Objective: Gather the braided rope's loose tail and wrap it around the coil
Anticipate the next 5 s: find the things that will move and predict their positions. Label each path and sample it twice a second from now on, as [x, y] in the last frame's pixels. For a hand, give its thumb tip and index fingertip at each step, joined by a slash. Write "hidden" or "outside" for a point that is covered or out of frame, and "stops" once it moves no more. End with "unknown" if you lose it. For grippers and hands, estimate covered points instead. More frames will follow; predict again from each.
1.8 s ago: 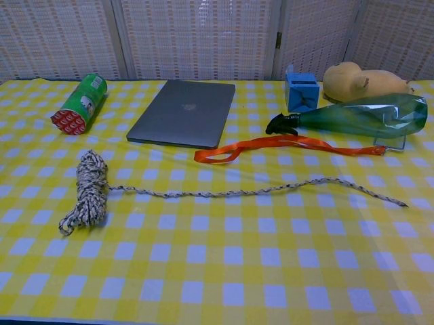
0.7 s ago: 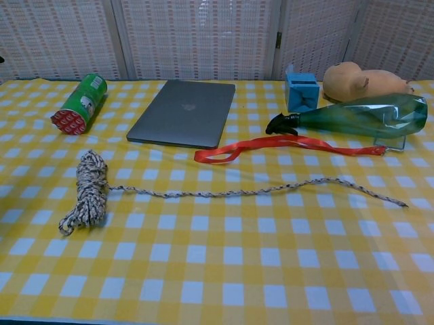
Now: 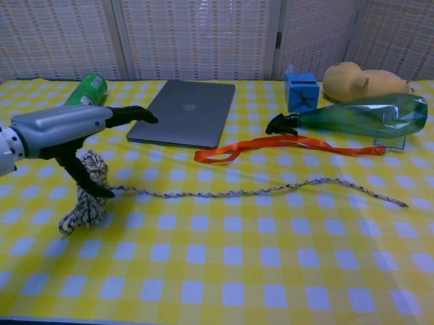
braided rope coil: [92, 192] [92, 192] [69, 194] [60, 189] [56, 189] [56, 189] [62, 185] [69, 176] [84, 157] [95, 151] [97, 152]
left robot hand: [114, 196]/[157, 121] [117, 198]/[153, 133] [79, 198]/[111, 136] [49, 200]/[79, 138] [28, 203]/[53, 157] [33, 202]/[45, 175] [40, 197]/[49, 174] [49, 187]/[54, 168] [65, 170]/[68, 149] [76, 166]/[79, 144] [78, 167]/[81, 144]
right robot hand: outside outside outside outside outside outside outside outside outside [382, 150]/[357, 119] [318, 171]/[305, 152]

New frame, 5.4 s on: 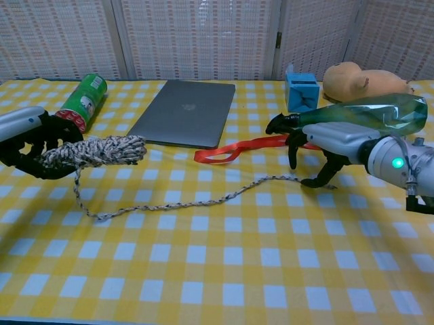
braided rope coil: [96, 153] [92, 153] [92, 152] [102, 135] [135, 128] [193, 138] [193, 92] [169, 40] [119, 20] [98, 18] [101, 32]
left robot hand: [76, 169]/[80, 146] [73, 169]/[77, 146] [73, 168]/[76, 145] [84, 152]/[86, 128] [116, 145]/[117, 121] [171, 156]/[173, 130] [178, 113]/[175, 82] [163, 59]/[154, 26] [128, 21]/[115, 2] [108, 19]/[95, 1] [96, 49]/[82, 23]
right robot hand: [301, 181]/[294, 169] [294, 181]/[290, 175] [291, 178]/[288, 174] [279, 157]/[276, 154] [236, 99]/[233, 95] [193, 49]/[190, 45] [231, 52]/[229, 48] [278, 76]/[275, 72] [284, 144]/[280, 141] [274, 187]/[270, 185] [253, 150]/[249, 147]

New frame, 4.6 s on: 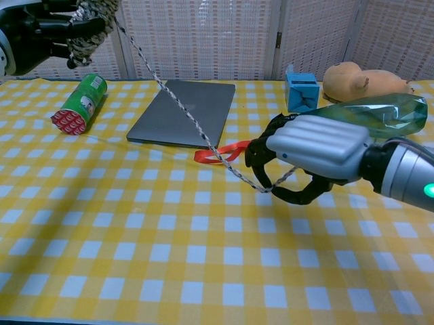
braided rope coil: [96, 20] [102, 35] [132, 76] [161, 79] [157, 57] [118, 27] [97, 20] [99, 36] [114, 66] [125, 74] [114, 66]
left robot hand: [105, 24]/[92, 3] [94, 55]/[80, 28] [117, 97]/[112, 70] [143, 108]/[140, 72] [139, 91]/[138, 47] [116, 34]/[109, 12] [105, 17]/[90, 1] [96, 51]/[83, 24] [97, 87]/[92, 59] [106, 96]/[103, 67] [107, 85]/[99, 56]
right robot hand: [272, 190]/[268, 188] [249, 139]/[244, 137] [187, 22]/[183, 18] [187, 13]/[183, 9] [221, 28]/[218, 24] [254, 83]/[251, 80] [253, 131]/[249, 129] [243, 130]/[239, 127] [214, 80]/[210, 77] [185, 61]/[181, 57] [177, 85]/[172, 81]

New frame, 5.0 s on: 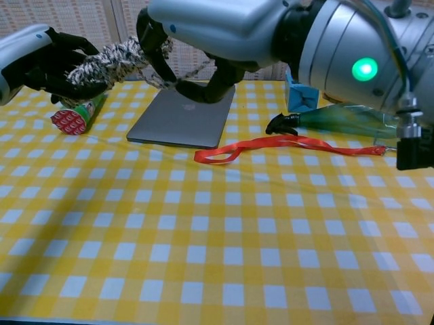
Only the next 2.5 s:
braided rope coil: [114, 66] [144, 68] [157, 66] [152, 49] [132, 34] [117, 28]
left robot hand: [107, 85]/[99, 56] [128, 93]/[123, 57] [136, 95]/[133, 55] [134, 82]/[126, 37] [125, 61]/[112, 16] [117, 47]/[102, 5]
right robot hand: [177, 85]/[172, 81] [151, 50]/[145, 46] [162, 23]/[157, 18] [185, 28]/[181, 22] [202, 53]/[180, 21] [213, 70]/[173, 12]

